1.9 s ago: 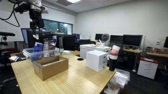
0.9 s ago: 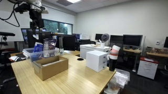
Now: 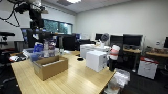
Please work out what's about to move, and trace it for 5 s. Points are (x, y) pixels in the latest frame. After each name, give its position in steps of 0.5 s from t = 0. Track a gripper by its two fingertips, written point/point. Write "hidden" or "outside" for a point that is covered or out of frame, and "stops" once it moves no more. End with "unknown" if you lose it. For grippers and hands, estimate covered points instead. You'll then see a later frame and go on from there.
gripper: (41, 34)/(35, 35) (41, 34)/(35, 35) (42, 34)/(36, 35) (41, 39)/(34, 39) (45, 42)/(38, 41) (49, 42)/(43, 42) (51, 43)/(45, 43) (52, 45)/(45, 45) (51, 47)/(46, 47) (49, 47)/(48, 47) (48, 46)/(48, 46)

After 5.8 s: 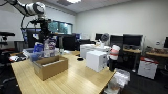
gripper: (47, 39)/(47, 39) (46, 39)/(46, 39) (47, 39)/(44, 39) (49, 40)/(43, 40) (49, 43)/(42, 44) (50, 44)/(43, 44) (50, 45)/(45, 46) (49, 46)/(47, 46) (48, 46)/(48, 46) (48, 46)/(48, 46) (49, 44)/(48, 44)

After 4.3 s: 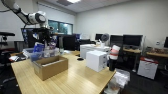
gripper: (48, 46)/(48, 46) (49, 45)/(48, 45) (48, 44)/(48, 44) (48, 42)/(48, 42) (48, 43)/(46, 43) (48, 43)/(44, 43) (48, 44)/(42, 45) (47, 46)/(43, 46) (47, 46)/(46, 46) (47, 46)/(47, 46) (47, 42)/(46, 43)

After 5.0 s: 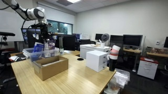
gripper: (47, 42)/(46, 43) (47, 40)/(47, 40) (46, 36)/(46, 36) (45, 36)/(44, 36) (46, 36)/(43, 36) (44, 36)/(44, 36) (45, 36)/(44, 36) (46, 37)/(42, 37) (50, 39)/(42, 39) (51, 41)/(43, 41) (50, 43)/(42, 43)

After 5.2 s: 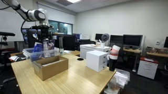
gripper: (50, 43)/(42, 43) (49, 44)/(42, 44) (48, 45)/(41, 45) (49, 45)/(41, 45) (49, 45)/(42, 45) (47, 46)/(44, 46) (45, 46)/(45, 46) (46, 46)/(45, 46) (46, 46)/(46, 46) (48, 44)/(48, 44) (49, 41)/(48, 41)

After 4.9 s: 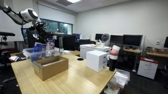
gripper: (48, 42)/(48, 42) (51, 38)/(50, 38) (52, 35)/(52, 35) (53, 32)/(53, 32) (53, 32)/(52, 32) (49, 34)/(45, 35) (50, 36)/(43, 37) (51, 41)/(44, 41) (55, 45)/(48, 45) (56, 45)/(52, 46) (53, 46)/(51, 46)

